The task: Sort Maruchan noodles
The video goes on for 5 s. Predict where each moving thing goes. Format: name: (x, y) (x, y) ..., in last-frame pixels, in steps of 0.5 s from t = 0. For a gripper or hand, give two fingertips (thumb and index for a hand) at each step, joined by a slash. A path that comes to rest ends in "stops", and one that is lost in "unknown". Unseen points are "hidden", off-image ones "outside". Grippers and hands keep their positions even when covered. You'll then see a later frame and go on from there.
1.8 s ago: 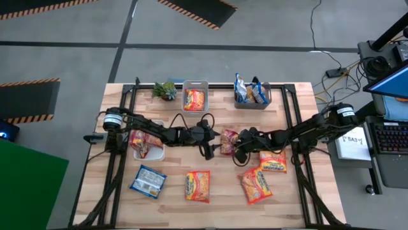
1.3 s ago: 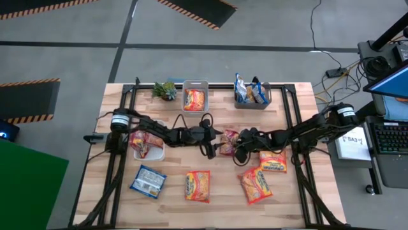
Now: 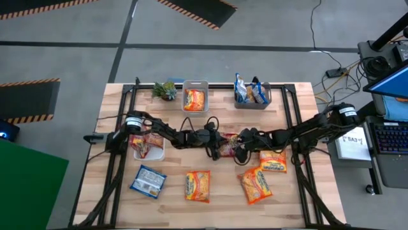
dark red noodle packet: (228, 145) (228, 147) (224, 146) (224, 146) (225, 147) (225, 147) (225, 147) (227, 148) (224, 149) (211, 150) (196, 150)
robot's left gripper: (227, 140)/(227, 141) (226, 143)/(226, 143) (224, 144)/(224, 144) (221, 144)/(221, 144) (226, 137)/(227, 144) (227, 138)/(229, 145) (227, 141)/(228, 143) (228, 143)/(228, 143) (227, 144)/(227, 144) (209, 143)/(209, 143) (188, 134)/(188, 134)
robot's right gripper: (232, 149)/(236, 142) (234, 144)/(237, 138) (240, 142)/(242, 135) (243, 142)/(244, 136) (248, 157)/(250, 152) (251, 160)/(253, 154) (251, 159)/(253, 153) (250, 156)/(252, 150) (243, 152)/(244, 146) (242, 150)/(242, 144) (242, 149)/(242, 143)

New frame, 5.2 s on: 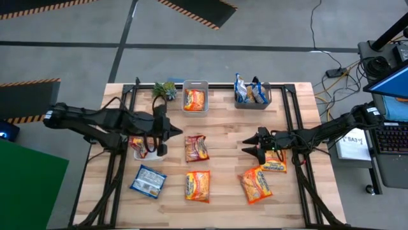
dark red noodle packet: (196, 148) (196, 148) (196, 148) (196, 148) (196, 149) (196, 148) (180, 144) (160, 139) (154, 143) (152, 147) (151, 151)
robot's left gripper: (182, 131)/(182, 131) (182, 133)/(182, 133) (188, 133)/(190, 142) (200, 134)/(201, 145) (199, 138)/(200, 147) (199, 141)/(199, 144) (201, 143)/(201, 143) (161, 125)/(161, 125) (151, 133)/(151, 134) (152, 143)/(153, 147) (154, 144)/(155, 148)

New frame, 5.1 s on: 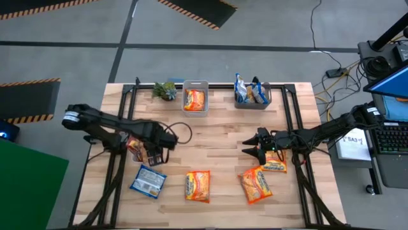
orange noodle packet: (273, 160) (273, 160) (273, 160) (273, 160) (273, 160) (273, 160) (267, 156) (235, 147) stops
robot's left gripper: (153, 147)/(154, 151) (157, 150)/(158, 151) (184, 141)/(184, 143) (206, 139)/(206, 141) (205, 135)/(205, 137) (204, 133)/(204, 135) (204, 125)/(204, 127) (205, 127)/(205, 129) (214, 143)/(214, 144) (222, 150)/(222, 151) (222, 151)/(222, 153)
robot's right gripper: (242, 150)/(242, 144) (242, 150)/(242, 144) (243, 153)/(243, 149) (241, 165)/(242, 160) (268, 164)/(274, 159) (275, 164)/(276, 162) (268, 163)/(268, 163) (234, 150)/(234, 150) (246, 148)/(246, 148) (250, 144)/(251, 143) (248, 146)/(253, 143)

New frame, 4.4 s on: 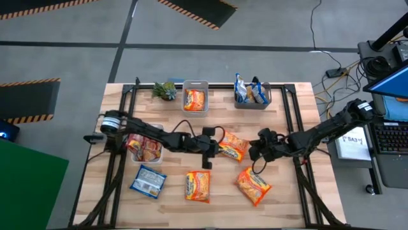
orange noodle packet: (232, 146) (232, 146) (232, 146) (232, 146) (232, 146) (232, 146) (232, 146) (231, 144) (230, 144) (230, 140) (226, 127)
robot's left gripper: (222, 149)/(222, 151) (222, 151)/(222, 153) (221, 155)/(221, 156) (221, 155)/(221, 157) (220, 148)/(220, 150) (220, 148)/(220, 149) (220, 148)/(220, 149) (220, 148)/(220, 149) (221, 148)/(221, 149) (219, 143)/(219, 144) (211, 130)/(211, 132)
robot's right gripper: (249, 143)/(249, 143) (248, 146)/(253, 143) (246, 145)/(252, 142) (245, 145)/(252, 142) (246, 141)/(253, 139) (244, 143)/(250, 140) (234, 148)/(241, 144) (230, 146)/(235, 143) (233, 144)/(233, 144) (233, 140)/(233, 139) (235, 132)/(235, 132)

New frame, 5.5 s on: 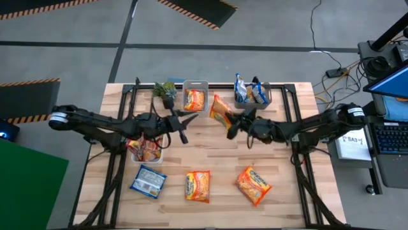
orange noodle packet: (221, 112) (208, 95) (199, 87) (199, 90) (200, 93) stops
orange noodle packet: (253, 186) (253, 186) (253, 186) (253, 186) (253, 186) (253, 186) (246, 177) (229, 154) (223, 142) (221, 137) (221, 137)
hand on the left: outside outside outside outside outside outside outside (70, 7)/(70, 11) (77, 43)/(77, 49) (89, 52)/(90, 58) (108, 44)/(108, 56)
hand on the right: outside outside outside outside outside outside outside (135, 3)/(140, 7) outside (131, 15)/(136, 19) (163, 48)/(167, 51)
robot's left gripper: (197, 112)/(198, 114) (192, 108)/(193, 110) (192, 108)/(193, 109) (192, 108)/(193, 109) (192, 108)/(193, 109) (192, 108)/(193, 110) (193, 114)/(194, 116) (193, 116)/(194, 117) (195, 128)/(195, 129) (205, 139)/(205, 141) (211, 142)/(211, 143)
robot's right gripper: (227, 113)/(227, 112) (212, 89)/(212, 89) (200, 87)/(201, 87) (195, 93)/(201, 90) (204, 103)/(212, 96) (225, 161)/(227, 154) (257, 193)/(260, 188) (231, 161)/(235, 156) (230, 154)/(233, 148) (236, 140)/(240, 136) (239, 133)/(245, 129)

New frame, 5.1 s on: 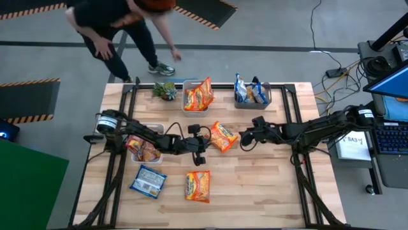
orange noodle packet: (221, 137) (221, 137) (219, 137) (219, 137) (218, 137) (218, 137) (216, 136) (207, 128) (201, 101) (197, 94) (195, 94)
large blue sheet: (178, 99) (177, 95) (165, 51) (111, 53) (57, 56) (37, 88) (28, 127) (30, 175) (28, 193) (27, 195) (25, 191)
hand on the left: (112, 43)/(112, 56) (110, 46)/(109, 60) (98, 42)/(99, 52) (60, 37)/(61, 47) (23, 33)/(22, 41) (11, 57)/(7, 65) outside outside outside outside (6, 153)/(11, 161)
hand on the right: (173, 59)/(178, 62) (183, 75)/(187, 76) (149, 17)/(154, 15) (90, 15)/(95, 14) (31, 13)/(37, 14) outside outside outside outside outside outside
robot's left gripper: (211, 142)/(211, 143) (211, 141)/(211, 142) (208, 133)/(208, 135) (207, 135)/(207, 136) (207, 136)/(208, 137) (208, 136)/(208, 137) (206, 131)/(206, 133) (193, 115)/(193, 117) (175, 110)/(176, 111) stops
robot's right gripper: (239, 132)/(246, 129) (234, 133)/(241, 130) (226, 136)/(232, 133) (219, 140)/(224, 137) (219, 138)/(223, 136) (221, 136)/(222, 135) (221, 133)/(221, 133) (210, 128)/(211, 127) (203, 98)/(204, 98) (201, 90)/(203, 90) (201, 91)/(206, 88)

